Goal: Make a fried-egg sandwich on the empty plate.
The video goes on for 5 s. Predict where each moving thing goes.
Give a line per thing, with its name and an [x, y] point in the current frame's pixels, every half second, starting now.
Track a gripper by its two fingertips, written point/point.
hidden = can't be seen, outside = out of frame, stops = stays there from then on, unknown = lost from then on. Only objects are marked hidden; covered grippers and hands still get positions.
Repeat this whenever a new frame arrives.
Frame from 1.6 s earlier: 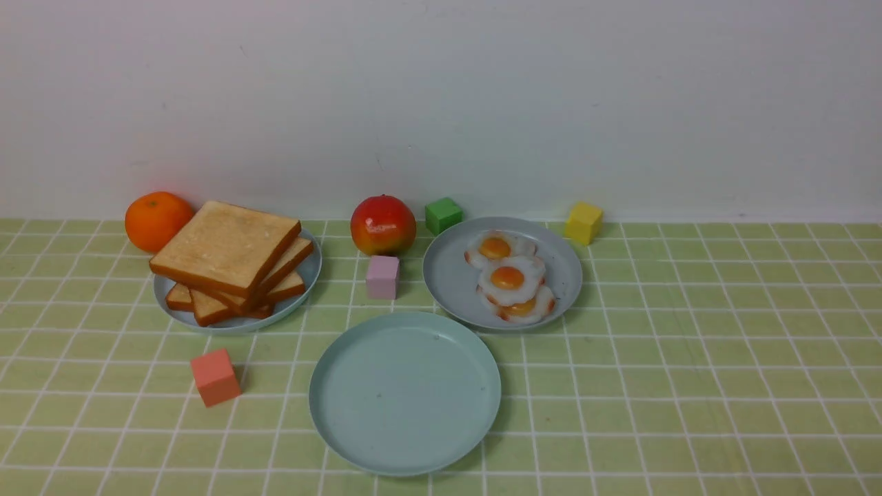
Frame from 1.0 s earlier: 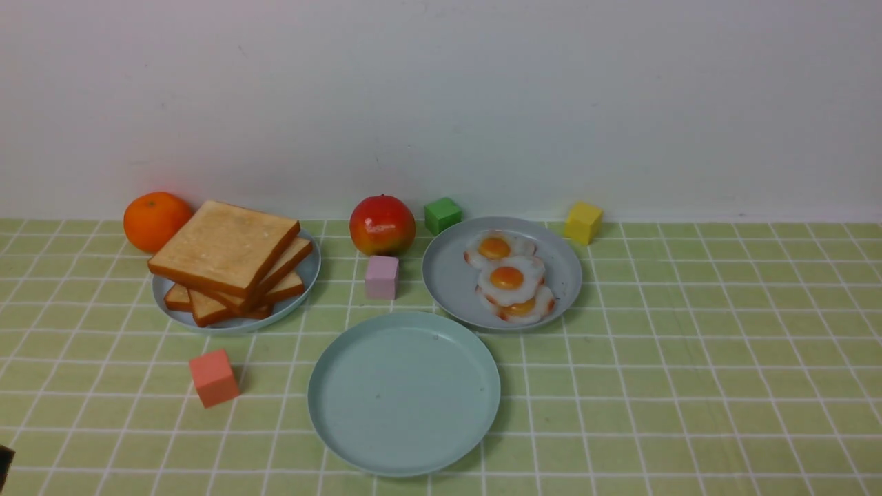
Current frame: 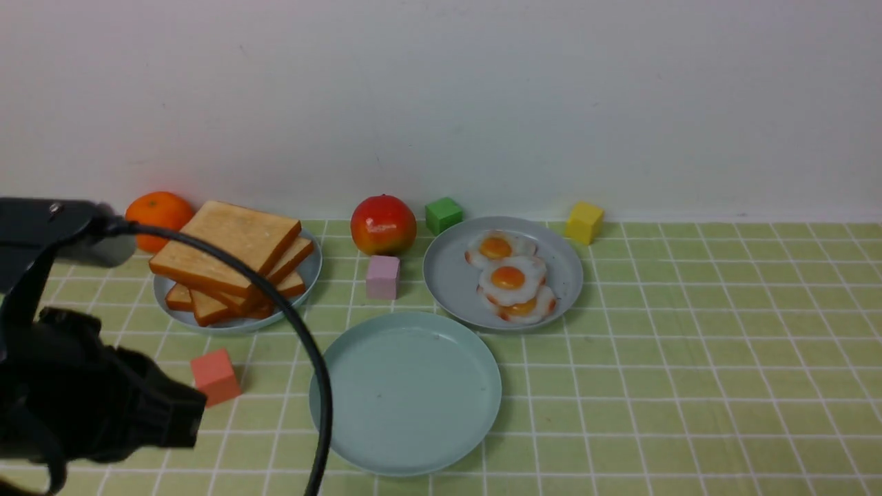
toast slice: [226, 248] [226, 248] [226, 248] [261, 266] [318, 295] [364, 331] [388, 373] [395, 395] stops
robot's left gripper: [192, 412]/[192, 412] [224, 274]/[224, 274] [246, 230]/[268, 238] [257, 246]/[279, 256] [288, 220]/[292, 222] [424, 344]/[427, 348] [423, 360]/[446, 387] [463, 247]/[465, 248] [190, 389]/[190, 389] [222, 371]/[222, 371] [248, 348]/[248, 348]
robot's right gripper: outside outside outside outside outside outside outside [810, 391]/[841, 381] [628, 314]/[656, 322] [547, 253]/[576, 266] [519, 257]/[547, 271]

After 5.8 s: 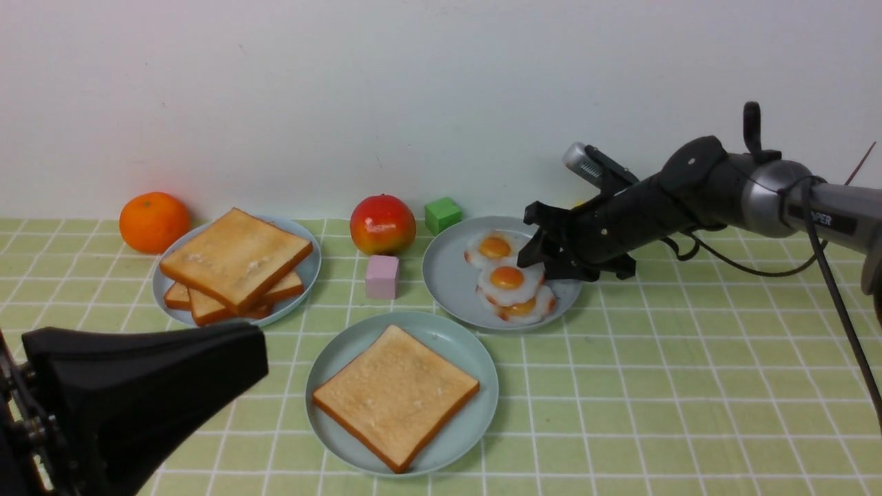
fried egg: [510, 280] [464, 309] [419, 339] [393, 362] [396, 375] [400, 388] [402, 395] stops
robot's left gripper: [258, 348]/[258, 348] [255, 368]/[255, 368] [210, 369]/[210, 369] [192, 341]/[193, 341] [191, 341]/[193, 341] [198, 351]/[201, 351] [281, 295]/[281, 295] [263, 259]/[265, 259] [266, 236]/[300, 256] [270, 245]/[302, 265] [265, 247]/[287, 261]
robot's right gripper: [518, 261]/[541, 273] [520, 228]/[525, 232] [439, 285]/[446, 288] [398, 333]/[404, 336] [405, 342]/[421, 351] [557, 280]/[579, 287] [699, 254]/[700, 253] [762, 262]/[764, 260] [773, 318]/[775, 315] [765, 336]/[768, 332] [766, 356]/[770, 352]

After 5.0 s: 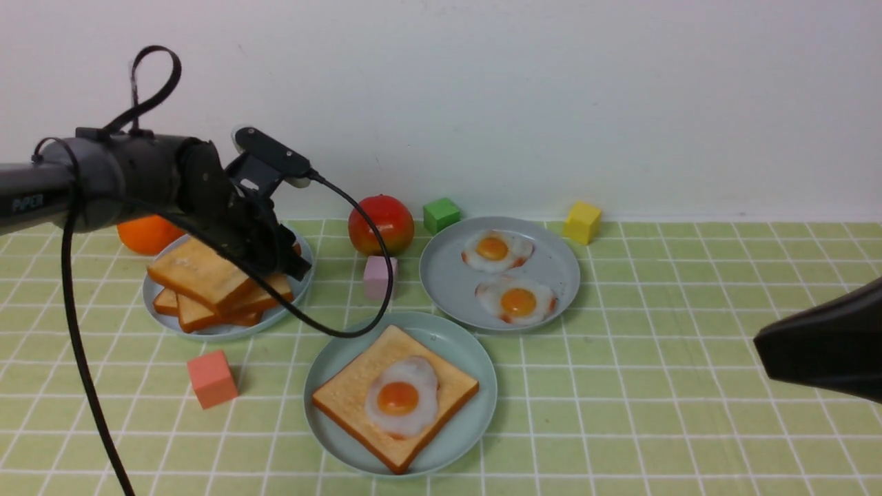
toast slice: [223, 262] [274, 278] [340, 333] [373, 372] [379, 381] [385, 388] stops
robot's left gripper: [265, 247]/[287, 261] [272, 220]/[280, 226] [427, 345]/[435, 354] [433, 351]/[440, 359] [435, 355]/[453, 372] [439, 319]/[465, 340] [217, 259]/[217, 259] [161, 446]/[161, 446] [179, 494]/[179, 494] outside outside
robot's right gripper: [766, 356]/[770, 352] [767, 363]/[771, 358] [774, 387]/[779, 381] [780, 401]/[784, 394] [780, 401]/[784, 394] [788, 405]/[793, 397] outside outside [879, 462]/outside outside outside

